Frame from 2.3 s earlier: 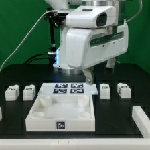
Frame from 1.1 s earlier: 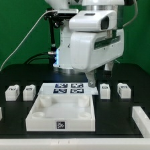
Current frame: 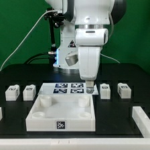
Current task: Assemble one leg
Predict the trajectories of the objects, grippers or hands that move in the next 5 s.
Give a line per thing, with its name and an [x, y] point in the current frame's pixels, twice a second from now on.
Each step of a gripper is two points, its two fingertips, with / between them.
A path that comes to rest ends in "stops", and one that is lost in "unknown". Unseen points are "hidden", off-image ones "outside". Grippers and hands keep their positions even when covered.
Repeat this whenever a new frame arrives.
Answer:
white square tabletop: [61, 113] [61, 113] [61, 113] [61, 113] [61, 113] [61, 114] [75, 116] [93, 121] [102, 124] [104, 124] [104, 124]
robot gripper: [90, 93]/[89, 82] [77, 93]/[77, 82] [71, 104]/[71, 93] [72, 108]/[73, 96] [73, 106]/[73, 98] [73, 104]/[73, 101] [83, 106]/[83, 103] [97, 110]/[96, 107] [106, 113]/[105, 110] [110, 112]/[108, 105] [108, 102]/[105, 93]

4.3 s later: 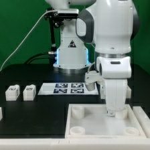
robot gripper: [111, 116]/[109, 109] [109, 106]/[106, 98] [107, 97]/[104, 86] [106, 93]/[107, 83] [105, 93]/[125, 87] [108, 93]/[130, 89] [111, 93]/[134, 91] [113, 93]/[136, 92] [114, 94]/[135, 93] [114, 94]/[134, 93] [119, 93]/[129, 92]

